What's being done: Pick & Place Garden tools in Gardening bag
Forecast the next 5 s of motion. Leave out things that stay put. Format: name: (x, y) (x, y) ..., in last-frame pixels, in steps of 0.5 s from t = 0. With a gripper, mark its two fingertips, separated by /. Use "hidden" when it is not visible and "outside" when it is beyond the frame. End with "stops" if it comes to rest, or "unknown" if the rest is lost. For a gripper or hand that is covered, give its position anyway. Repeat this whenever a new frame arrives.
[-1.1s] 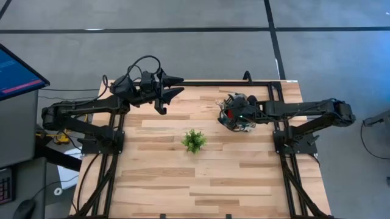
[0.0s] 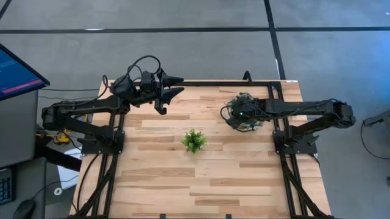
robot's left gripper: (183, 79)/(184, 86) (183, 79)/(184, 86) (184, 79)/(184, 87) (183, 86)/(184, 88) (161, 86)/(161, 86) (151, 89)/(151, 90) (151, 90)/(151, 90) (151, 90)/(151, 90) (151, 90)/(151, 90) (151, 90)/(151, 90) (143, 92)/(143, 92)
robot's right gripper: (233, 115)/(239, 111) (234, 108)/(241, 102) (235, 101)/(239, 97) (231, 97)/(231, 97) (234, 94)/(234, 94) (249, 96)/(249, 96) (272, 92)/(272, 92) (268, 102)/(268, 102) (253, 119)/(253, 119) (247, 128)/(247, 128) (244, 133)/(244, 133)

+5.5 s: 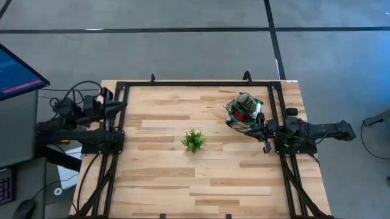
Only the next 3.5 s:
robot's left gripper: (129, 103)/(129, 103) (139, 114)/(139, 114) (153, 131)/(153, 131) (156, 133)/(156, 133) stops

